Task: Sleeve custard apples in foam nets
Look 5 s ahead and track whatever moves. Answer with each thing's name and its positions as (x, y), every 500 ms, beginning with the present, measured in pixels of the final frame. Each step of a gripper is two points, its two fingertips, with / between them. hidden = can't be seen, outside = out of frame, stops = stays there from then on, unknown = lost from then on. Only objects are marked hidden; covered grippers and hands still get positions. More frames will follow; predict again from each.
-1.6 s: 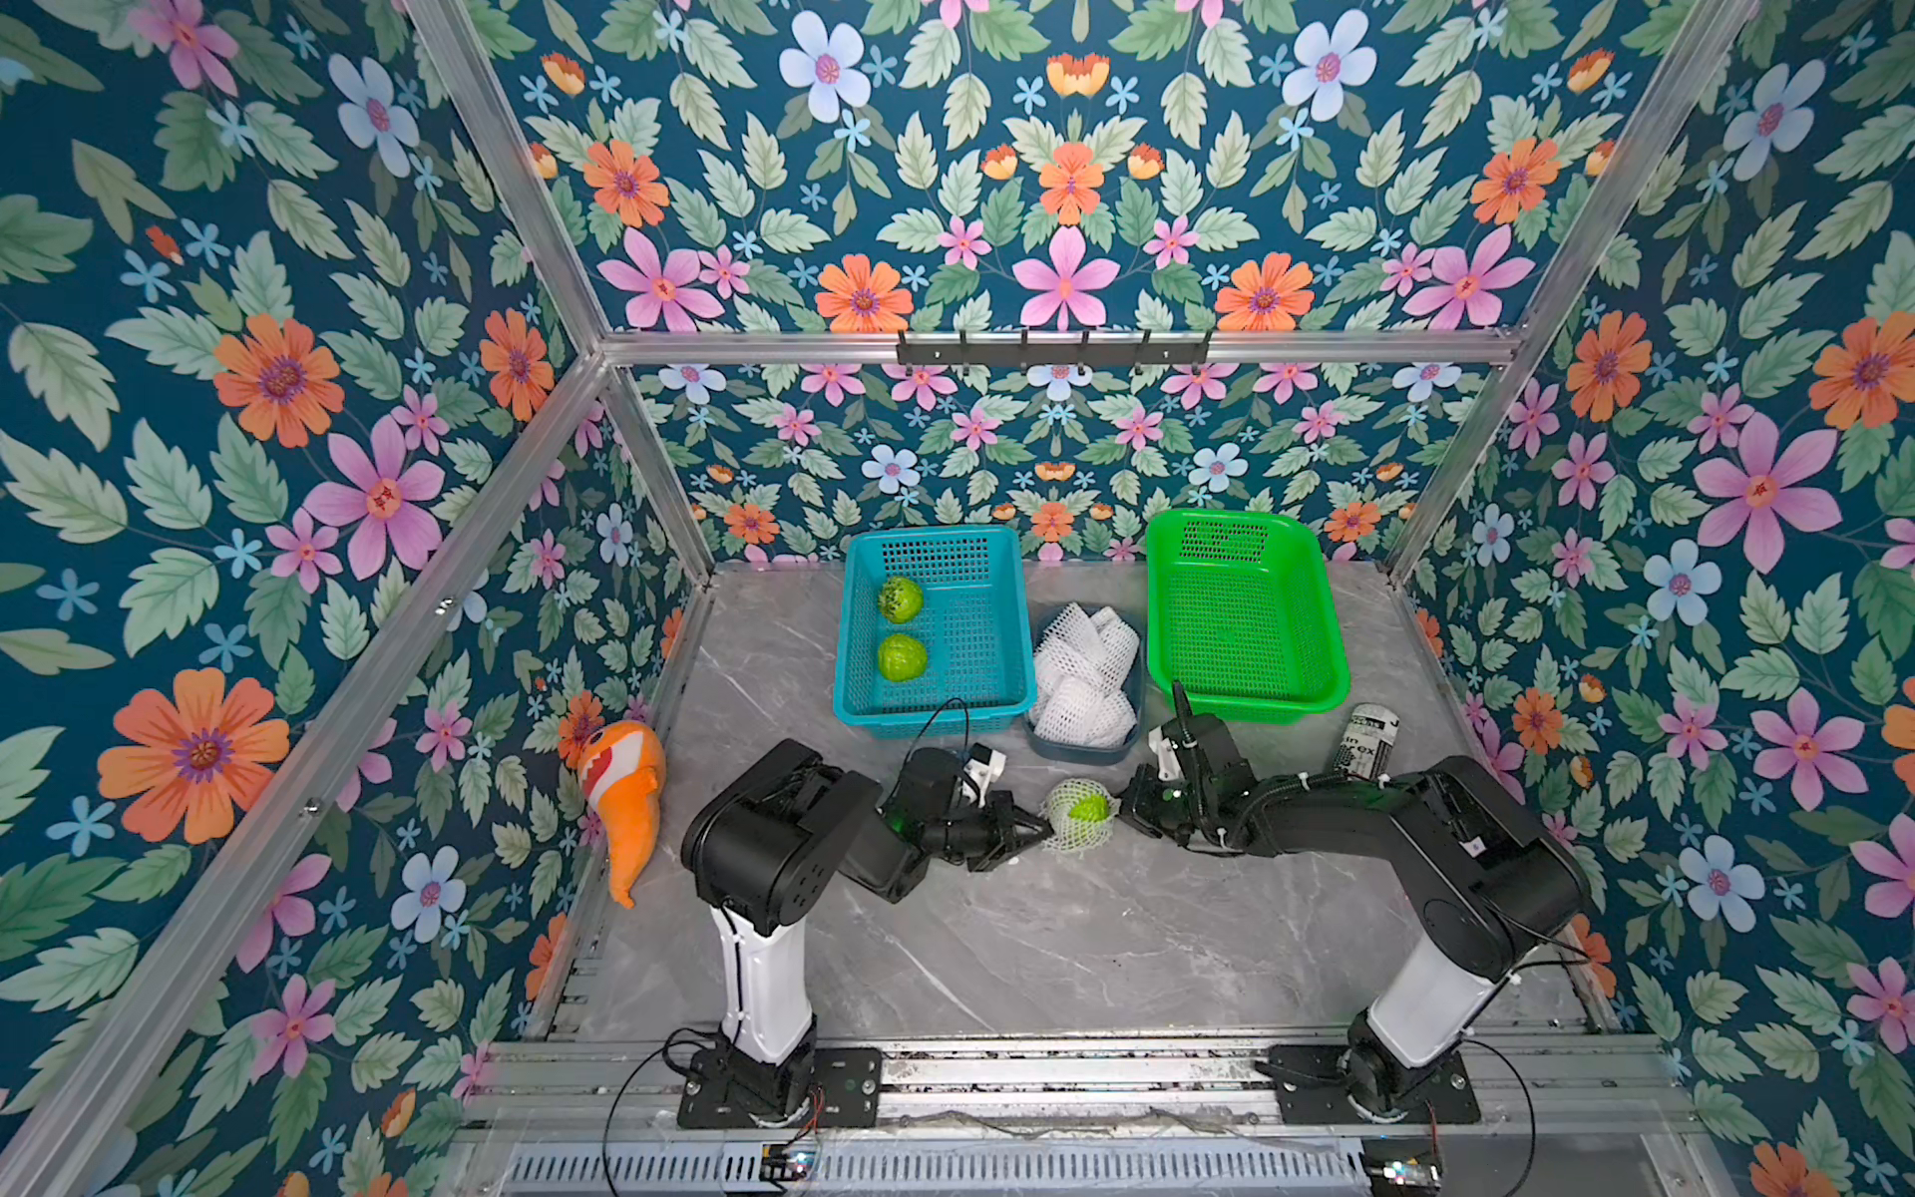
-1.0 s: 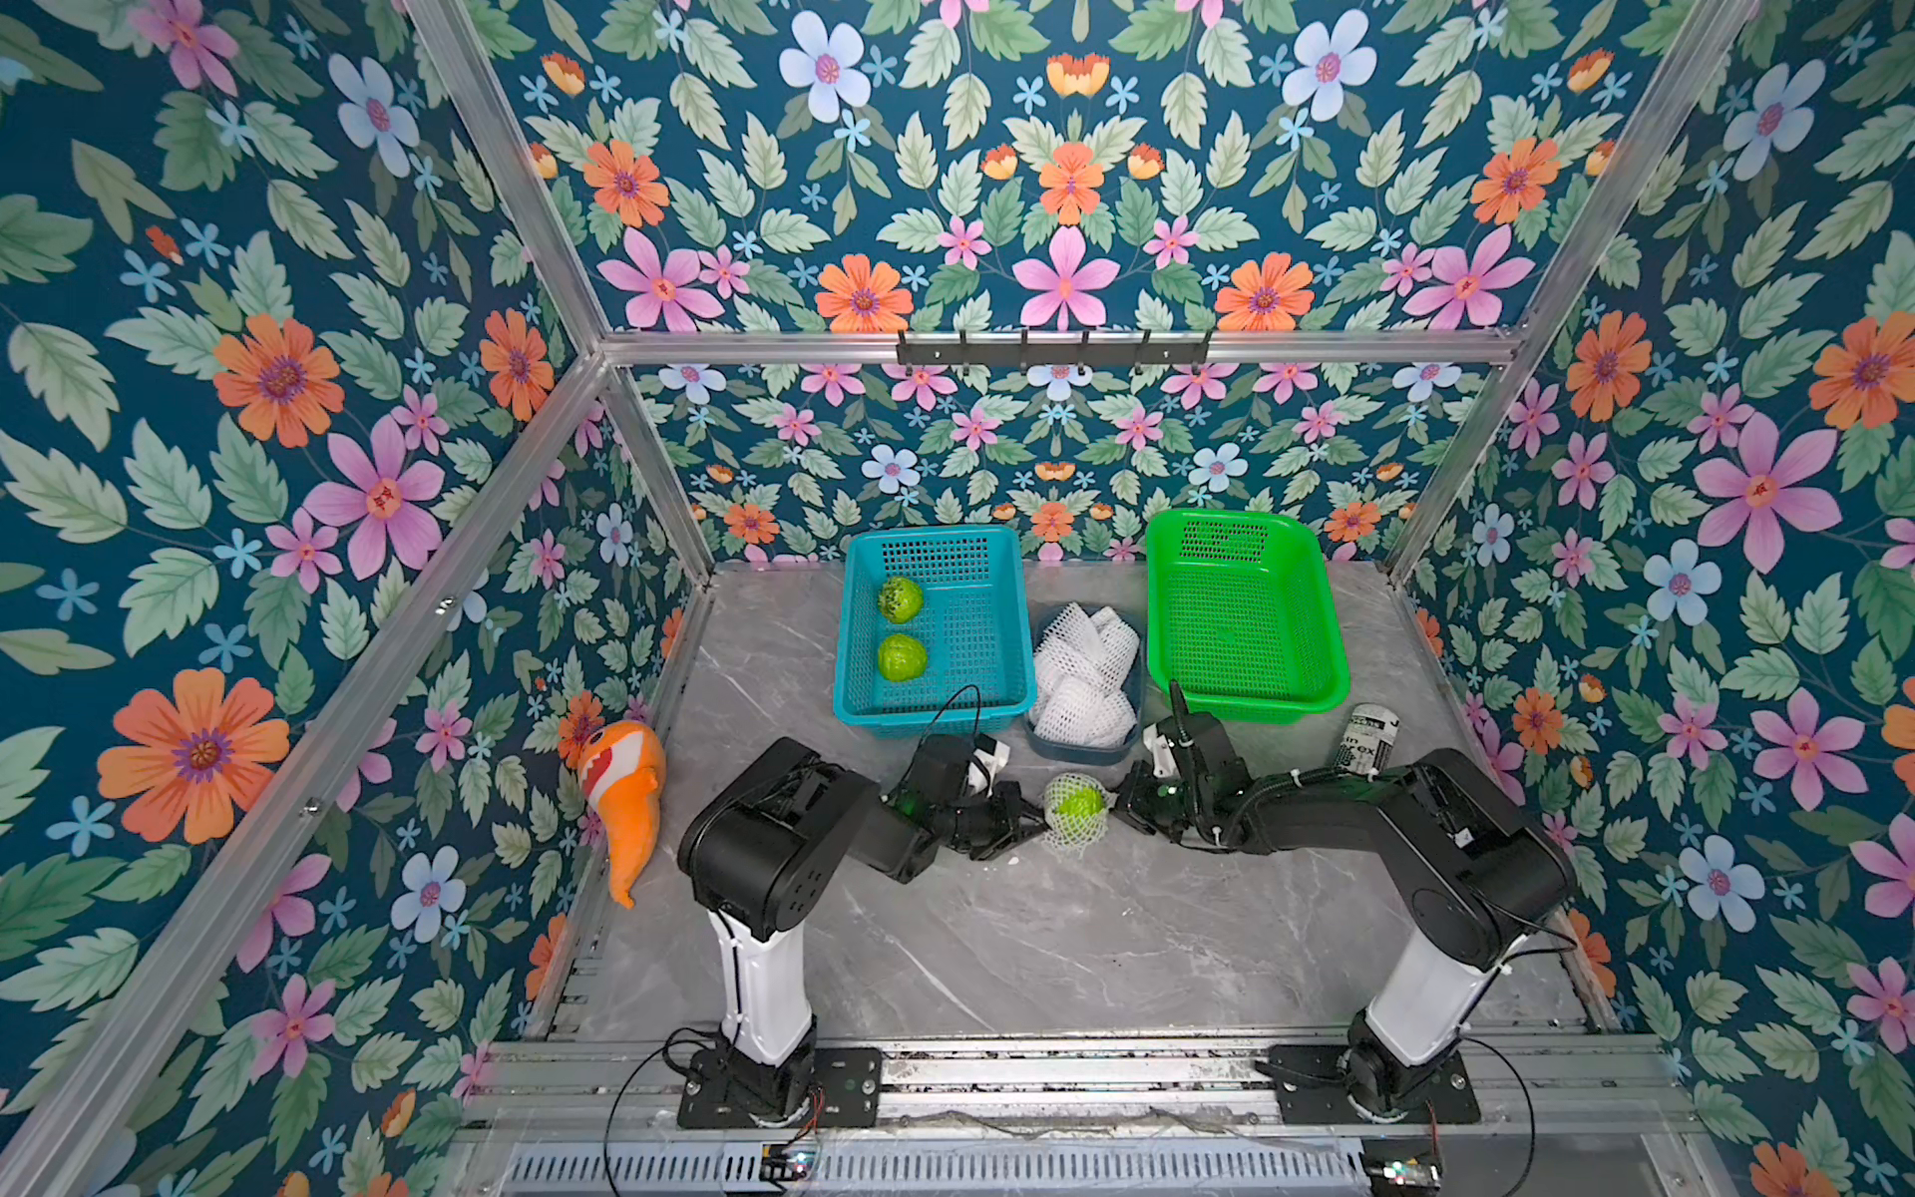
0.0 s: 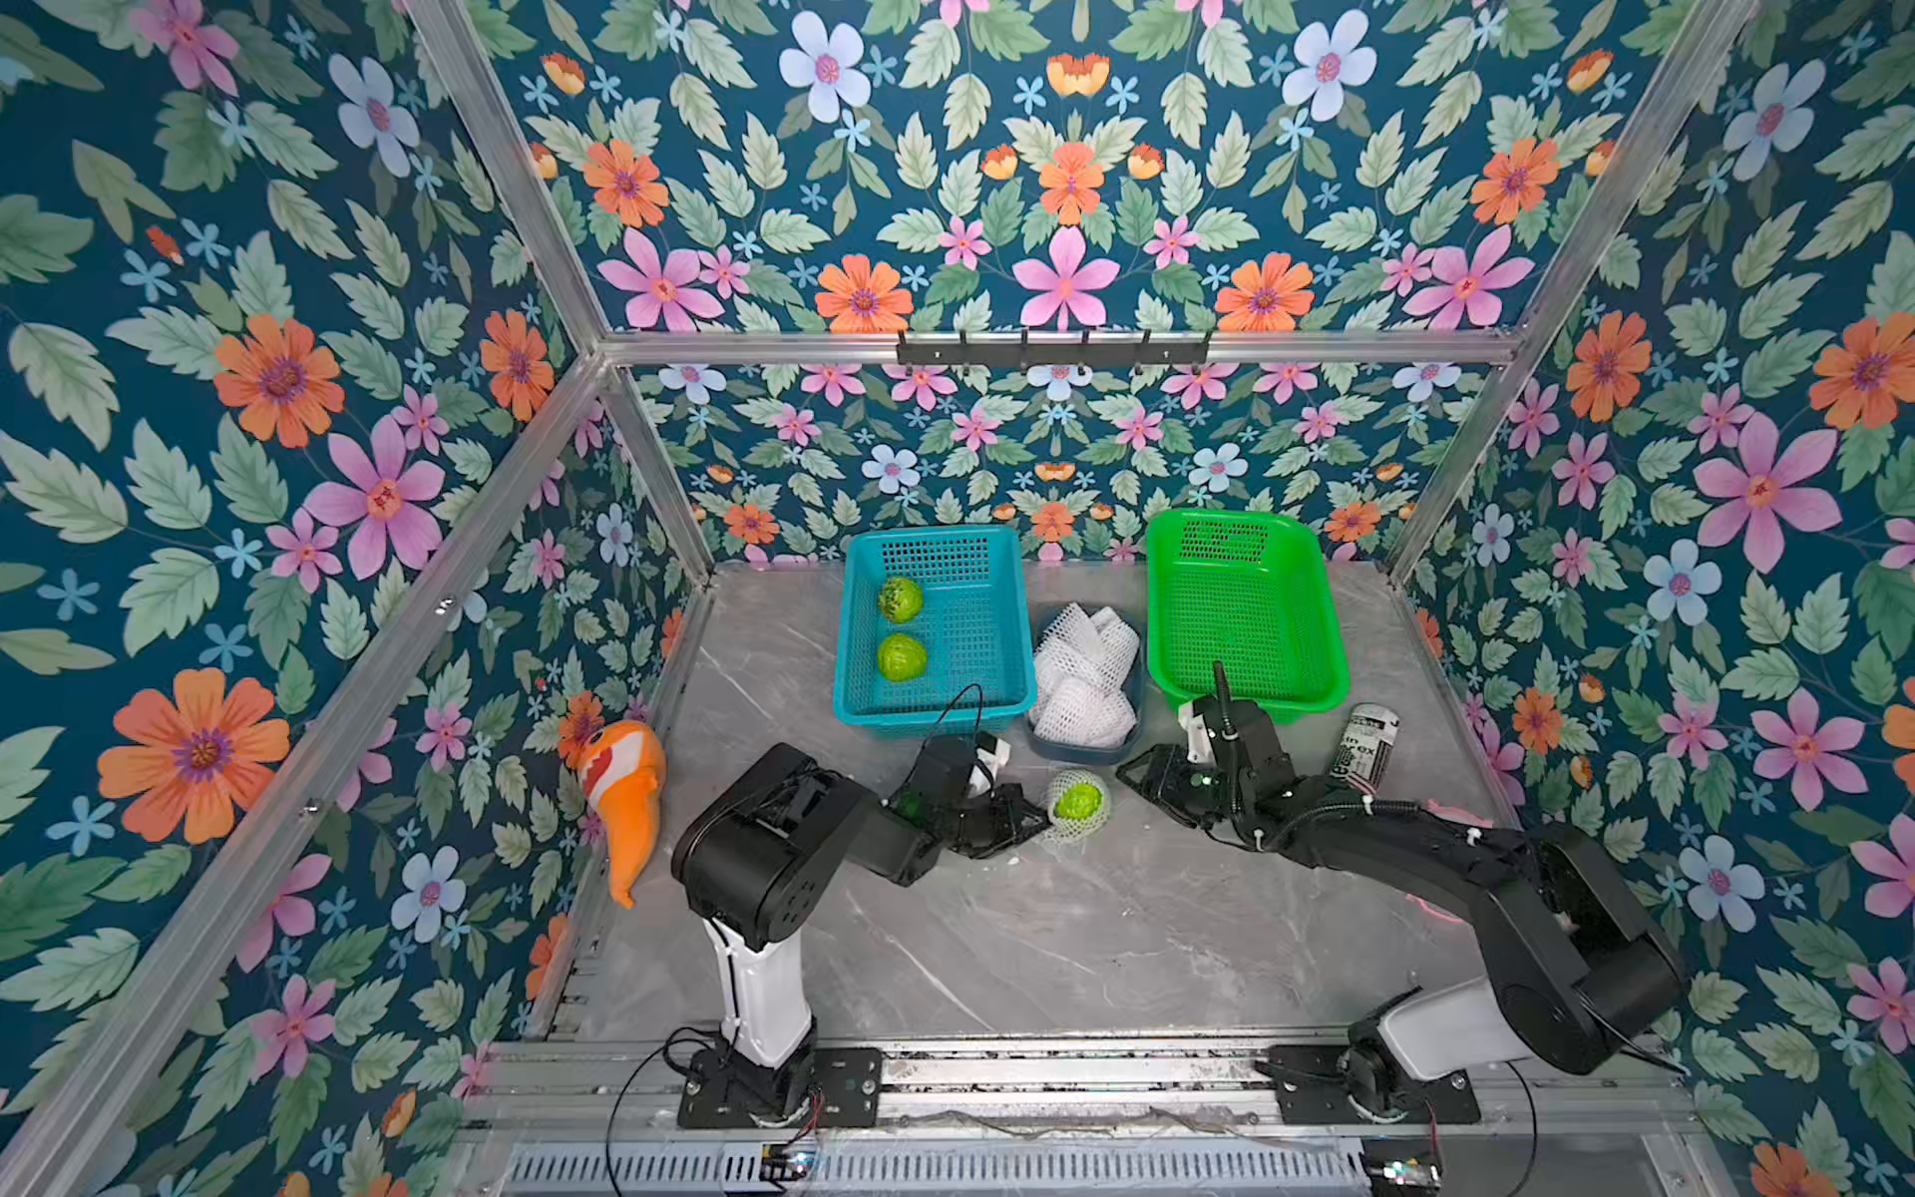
left gripper: (1047, 811)/(1050, 826) (1047, 811)/(1050, 826) (1047, 811)/(1050, 826) (1047, 808)/(1050, 823) (1050, 796)/(1048, 811) (1058, 786)/(1052, 798) (1065, 784)/(1059, 796) (1060, 787)/(1054, 800) (1042, 792)/(1038, 807) (1021, 808)/(1018, 823) (1012, 815)/(1009, 830)
right gripper: (1116, 769)/(1128, 784) (1108, 768)/(1120, 781) (1100, 766)/(1112, 779) (1089, 760)/(1101, 775) (1084, 781)/(1094, 794) (1081, 805)/(1087, 817) (1087, 821)/(1093, 833) (1096, 828)/(1102, 840) (1102, 818)/(1108, 832) (1089, 780)/(1095, 807) (1065, 769)/(1073, 806)

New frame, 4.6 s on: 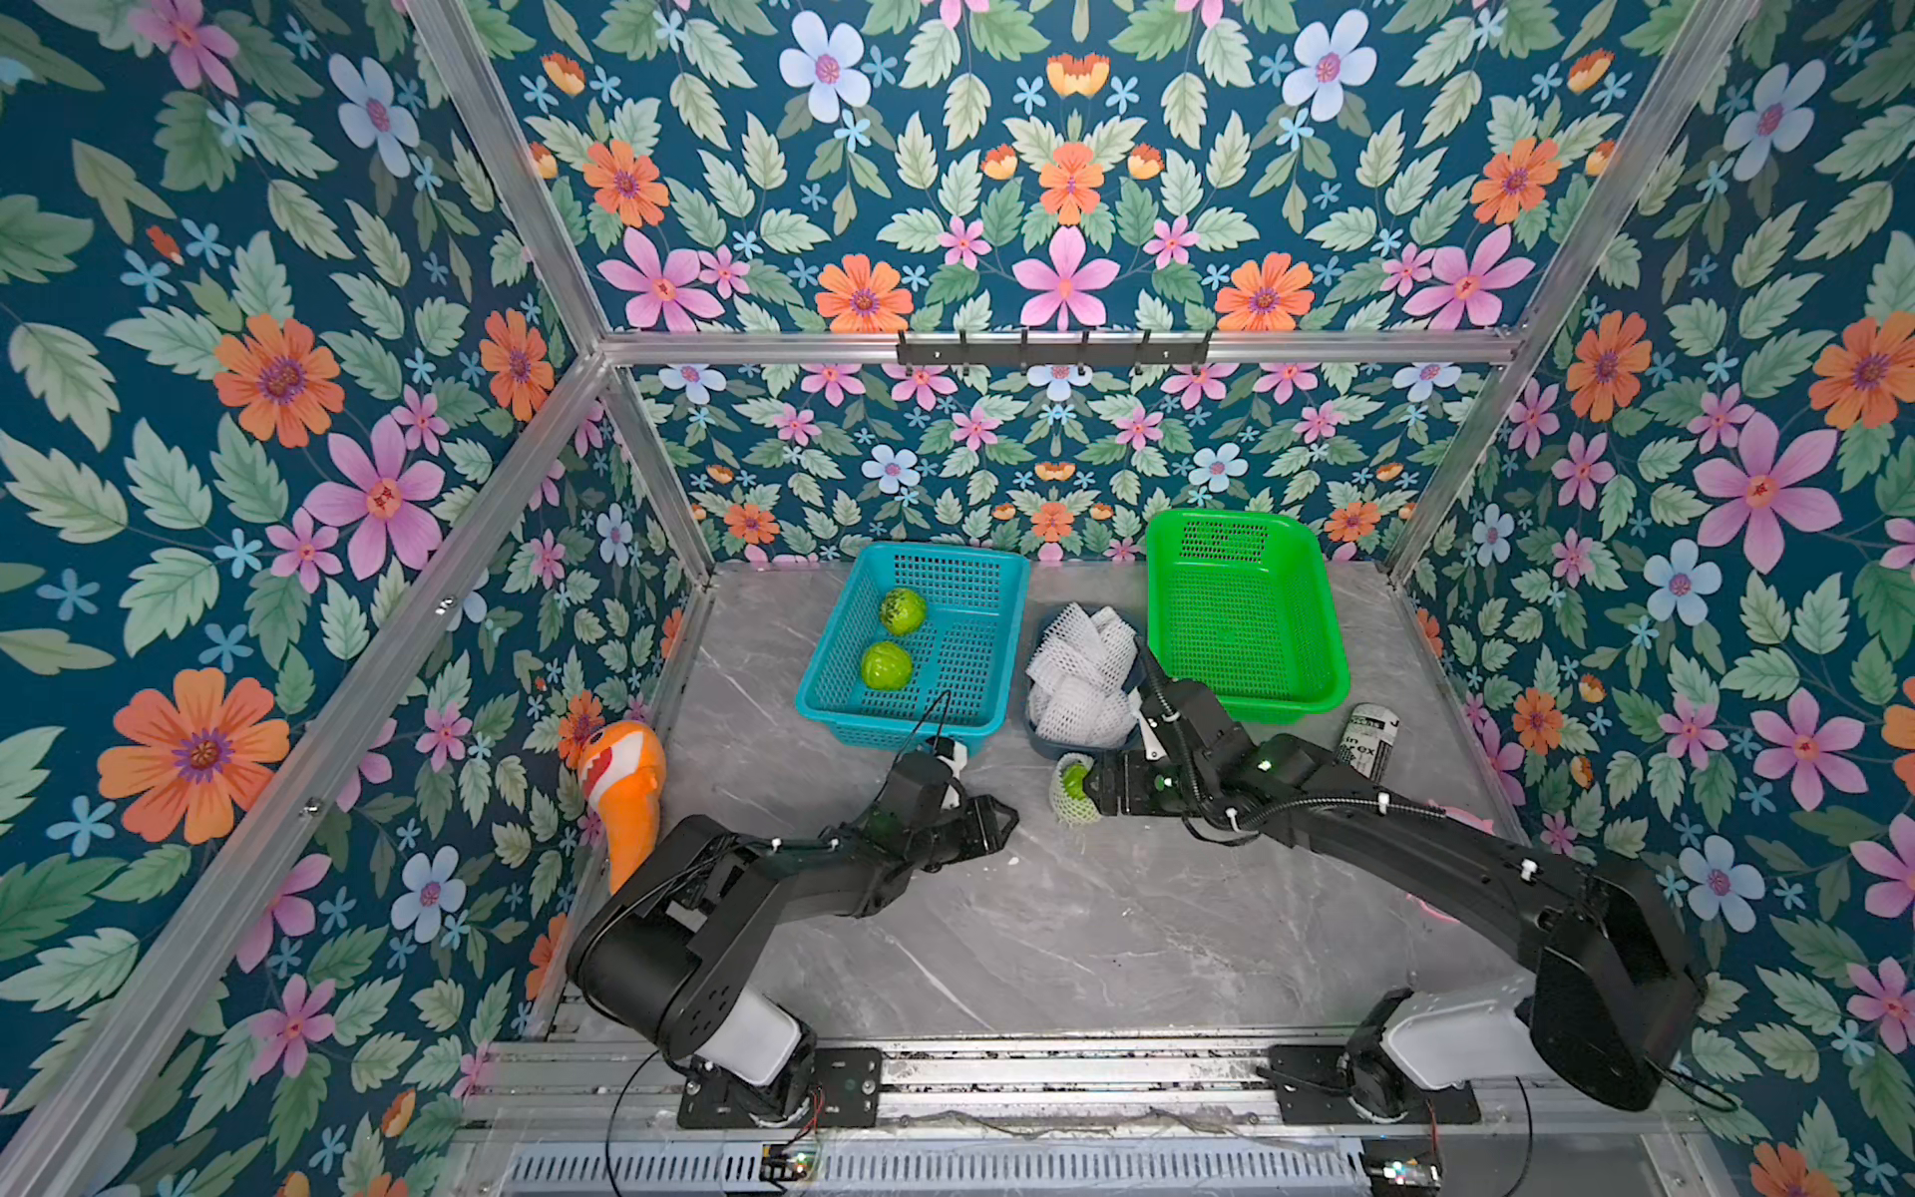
green custard apple: (1080, 787) hidden hidden hidden (1080, 796) (1080, 795) (1083, 792) (1095, 781) (1109, 750) (1135, 693) (1135, 688)
white foam net: (1080, 787) hidden hidden hidden (1080, 793) (1080, 792) (1083, 789) (1095, 779) (1109, 750) (1135, 693) (1138, 688)
left gripper: (1017, 811)/(1014, 826) (1010, 816)/(1007, 831) (1005, 820)/(1002, 835) (1005, 820)/(1002, 835) (1005, 820)/(1002, 835) (1005, 820)/(1002, 835) (1005, 820)/(1002, 835) (1004, 820)/(1001, 835) (997, 817)/(997, 832) (1010, 767)/(1004, 786) (1017, 683)/(1007, 706)
right gripper: (1086, 772)/(1092, 802) (1059, 769)/(1069, 807) (1045, 774)/(1068, 808) (1046, 785)/(1096, 800) (1047, 796)/(1125, 793) (1044, 795)/(1124, 789) (1048, 793)/(1122, 788) (1067, 785)/(1126, 788) (1091, 744)/(1104, 774) (1119, 697)/(1136, 719) (1130, 695)/(1145, 712)

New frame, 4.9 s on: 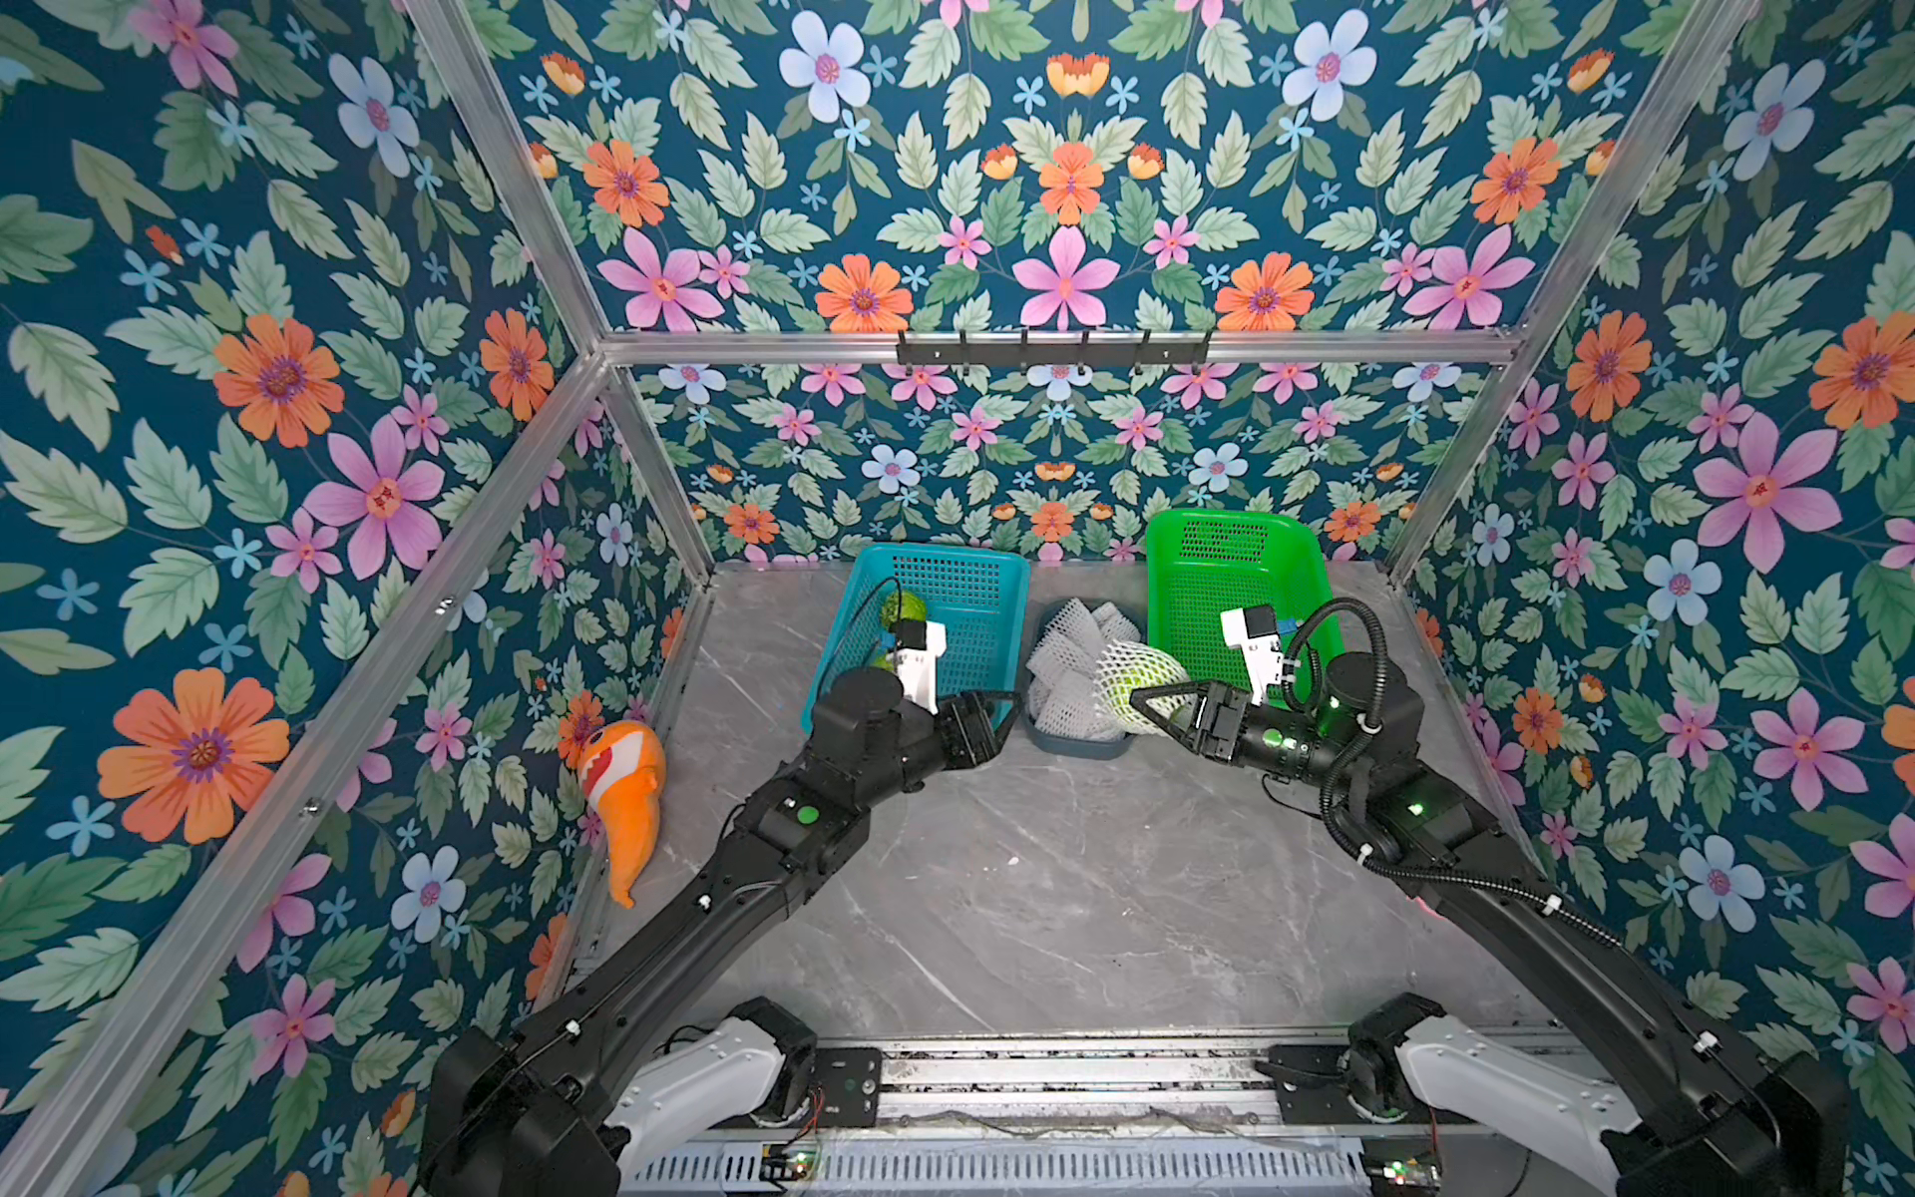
green custard apple: (1137, 688) (1125, 688) (1091, 700) (1071, 724) (1117, 710) (1195, 685) (1235, 628) (1233, 646) (1233, 663) stops
white foam net: (1140, 688) (1128, 688) (1097, 700) (1077, 724) (1122, 710) (1197, 685) (1235, 628) (1233, 646) (1233, 663) stops
left gripper: (1017, 697)/(1008, 721) (1014, 625)/(1002, 646) (991, 690)/(982, 708) (990, 710)/(981, 727) (1012, 715)/(1003, 729) (1053, 718)/(1043, 731) (1060, 731)/(1049, 746) (1052, 736)/(1043, 751) stops
right gripper: (1131, 694)/(1146, 712) (1128, 697)/(1140, 712) (1112, 704)/(1119, 721) (1096, 728)/(1099, 743) (1124, 718)/(1131, 736) (1179, 692)/(1192, 721) (1215, 617)/(1221, 660) (1203, 639)/(1231, 665) (1191, 660)/(1262, 667) (1183, 660)/(1271, 661) (1178, 646)/(1254, 655)

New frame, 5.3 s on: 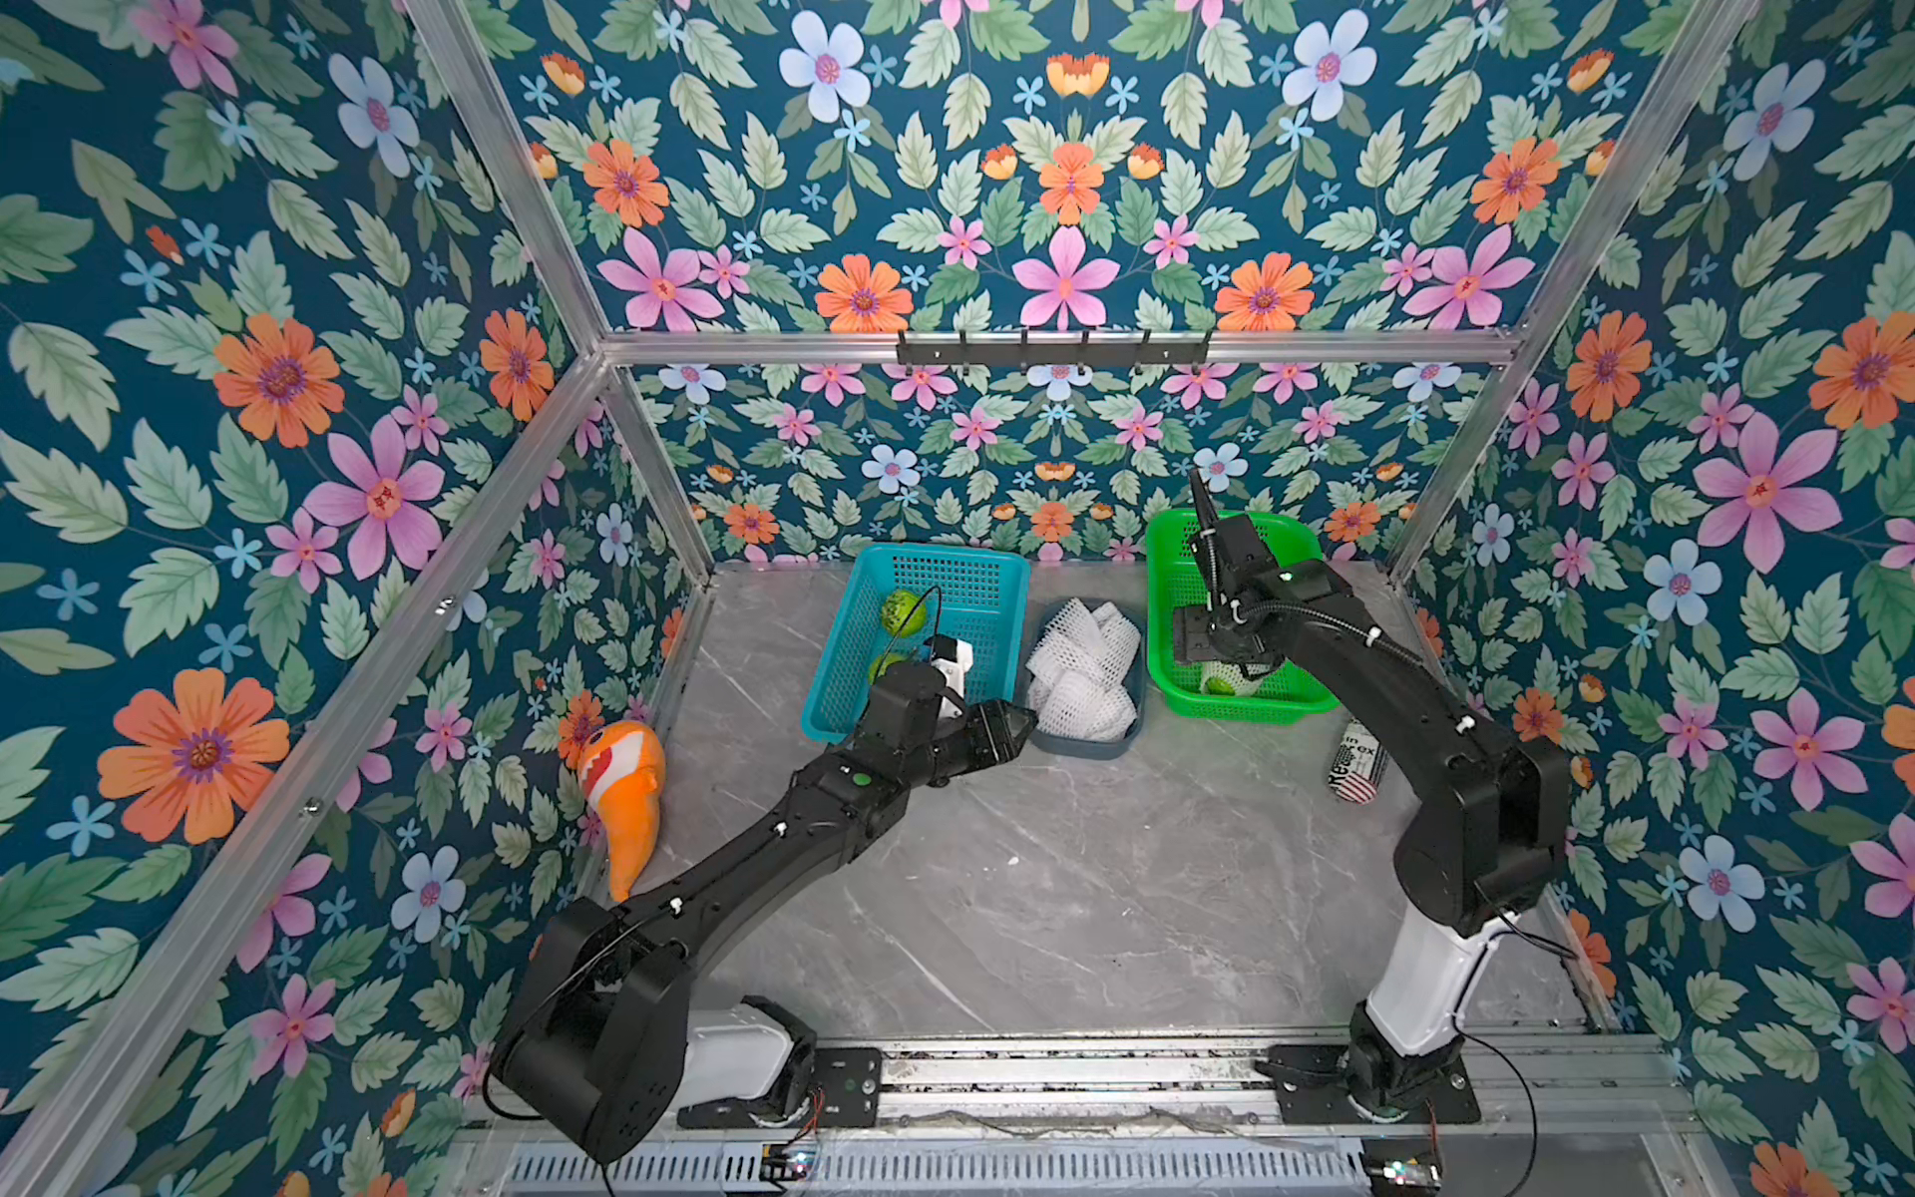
green custard apple: (892, 679) hidden (892, 679) (892, 679) (892, 679) hidden (1044, 781) (1070, 819) (1089, 848) stops
left gripper: (1038, 715)/(1029, 730) (939, 640)/(948, 670) (916, 643)/(934, 661) (883, 676)/(934, 682) (886, 679)/(922, 685) (916, 673)/(948, 685) (1045, 760)/(1038, 814) (1081, 804)/(1068, 856) (1104, 827)/(1089, 878) (1083, 788)/(1072, 842) (1011, 747)/(1010, 795)
right gripper: (1176, 637)/(1233, 658) (1149, 688)/(1158, 736) (1143, 748)/(1164, 790) (1146, 754)/(1170, 799) (1146, 763)/(1170, 808) (1146, 769)/(1170, 814) (1160, 772)/(1178, 817) (1163, 774)/(1179, 819) (1164, 771)/(1177, 815) (1151, 737)/(1162, 780) (1107, 682)/(1116, 721)

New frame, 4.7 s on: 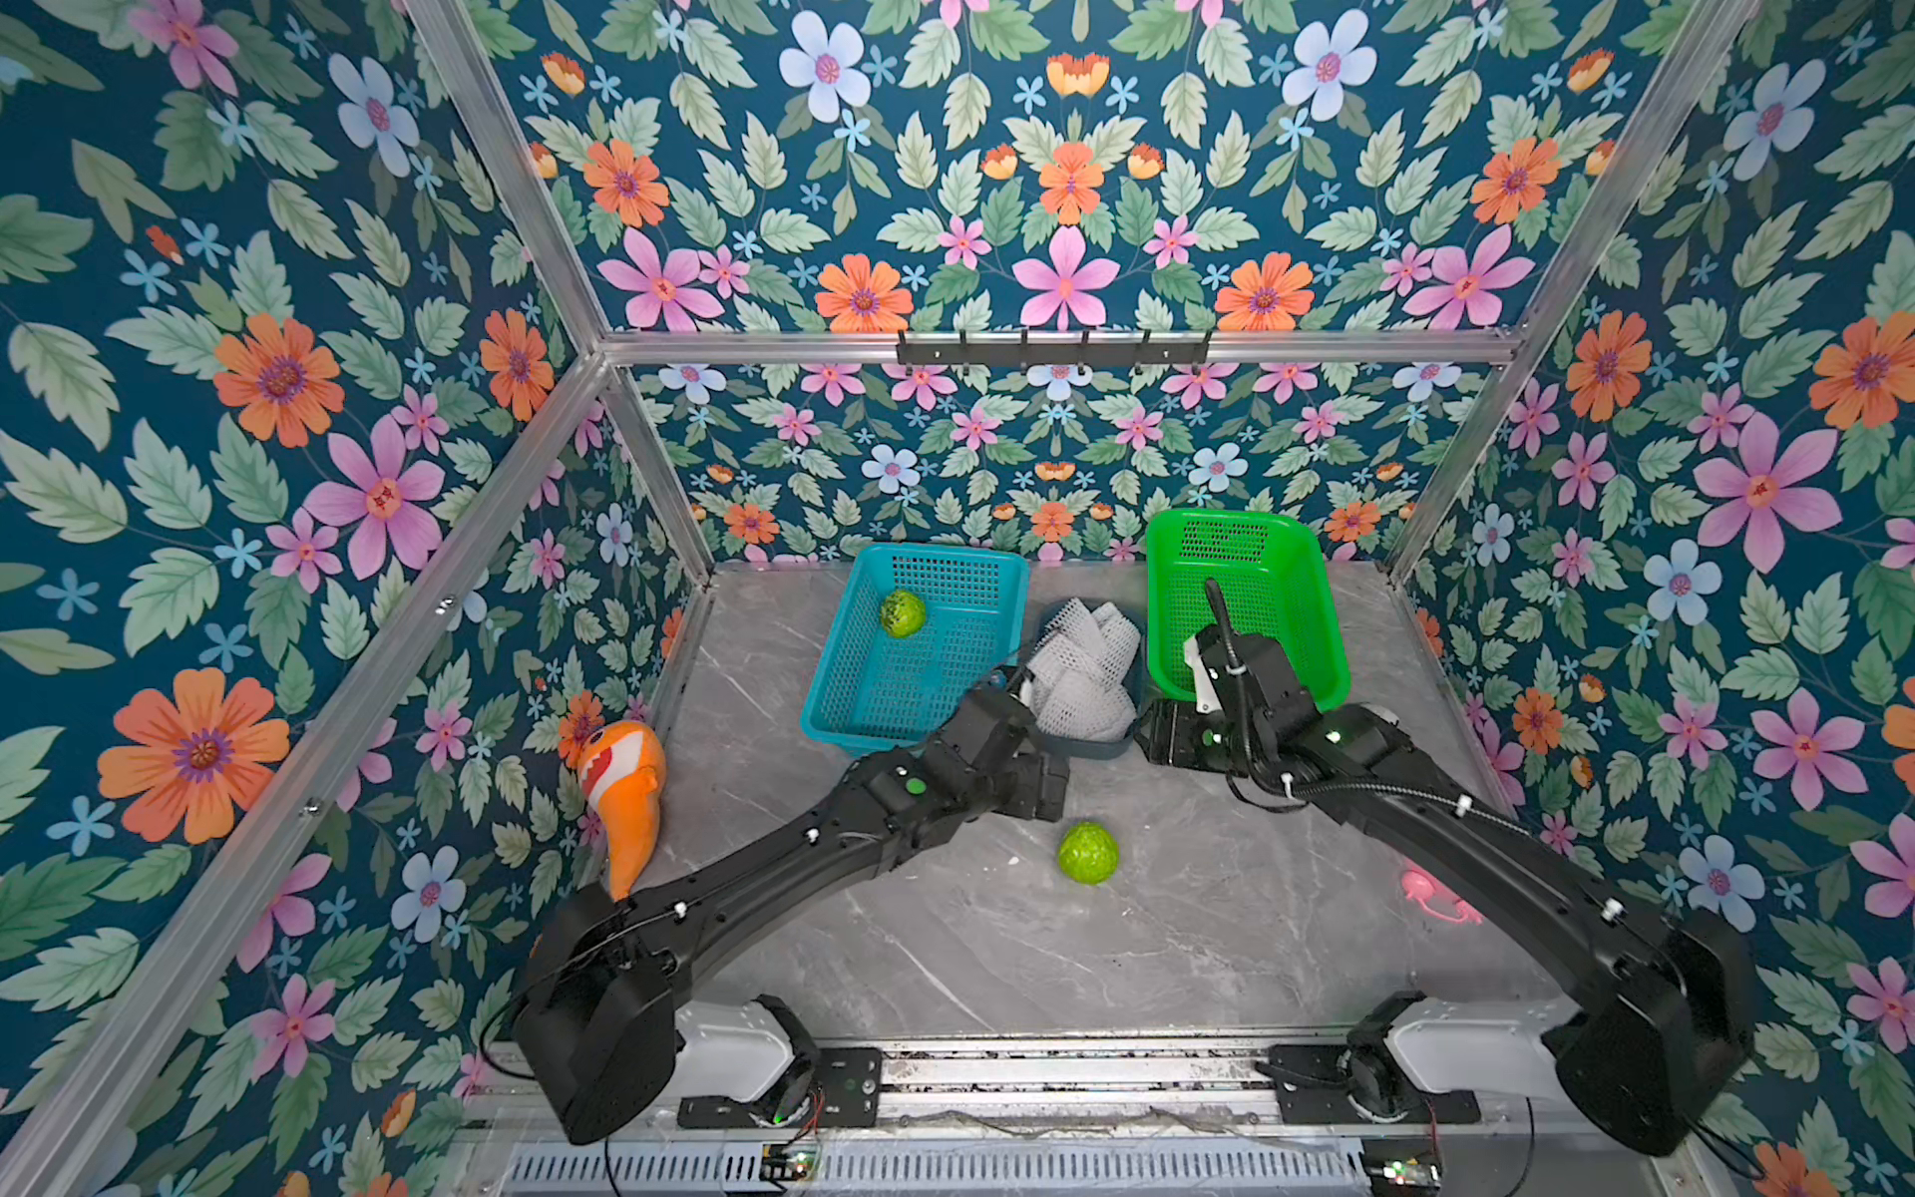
left gripper: (1065, 763)/(1056, 817) (976, 736)/(978, 781) (971, 749)/(972, 792) stops
right gripper: (1143, 718)/(1152, 760) (1083, 658)/(1092, 694) (1068, 643)/(1074, 676) (1059, 644)/(1066, 677) (1055, 649)/(1065, 681) stops

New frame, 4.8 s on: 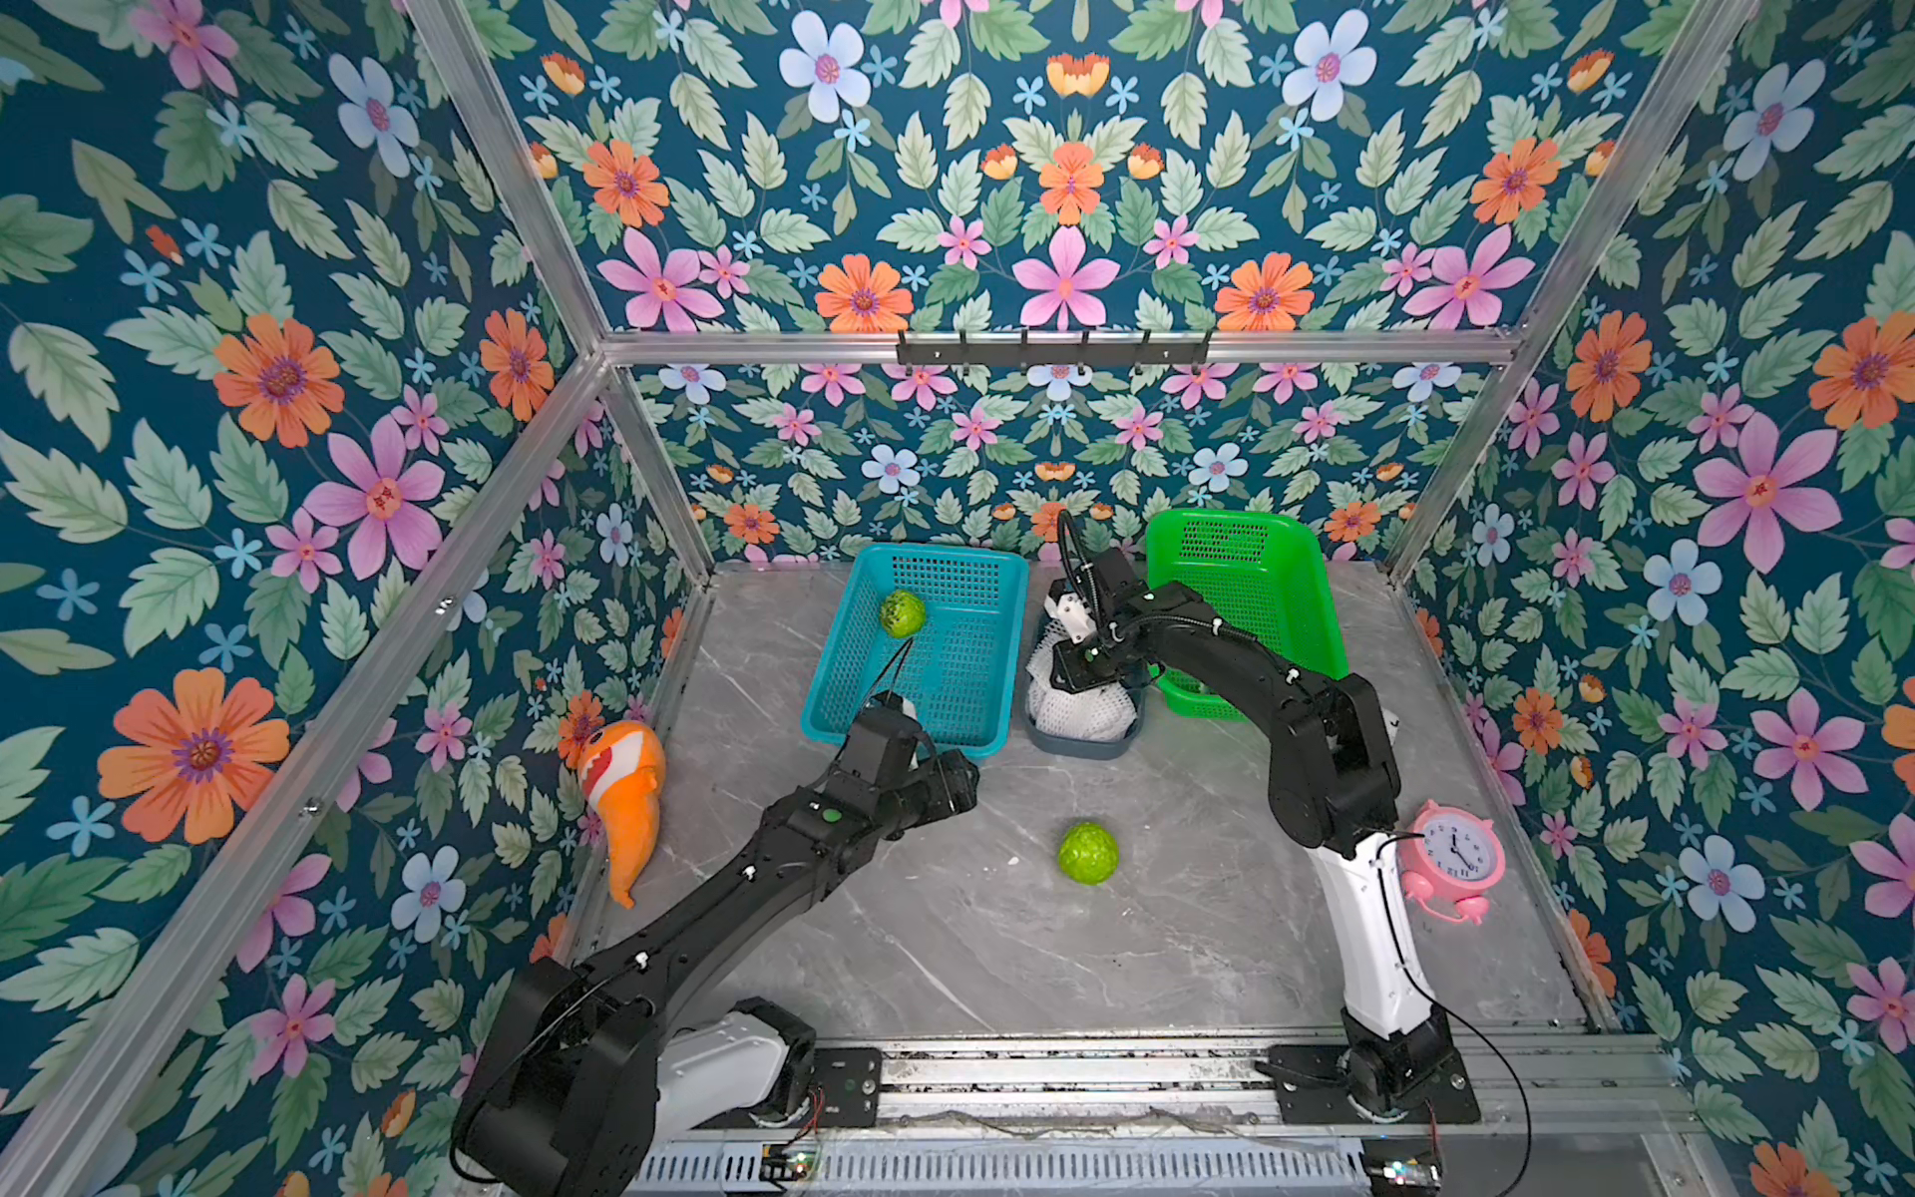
left gripper: (976, 763)/(972, 802) (979, 754)/(976, 791) (981, 727)/(976, 764) (996, 690)/(983, 724) (1019, 684)/(1004, 706) (1031, 681)/(1022, 694) (1035, 679)/(1031, 689) (1034, 679)/(1031, 688) (1035, 679)/(1032, 689) (1040, 679)/(1037, 691) (1046, 686)/(1043, 700)
right gripper: (1053, 667)/(1065, 688) (1070, 649)/(1080, 670) (1097, 628)/(1106, 646) (1124, 618)/(1133, 631) (1124, 624)/(1133, 636) (1119, 627)/(1128, 639) (1113, 628)/(1122, 640) (1108, 632)/(1117, 644) (1110, 633)/(1119, 645) (1115, 632)/(1124, 644) (1125, 647)/(1132, 659)

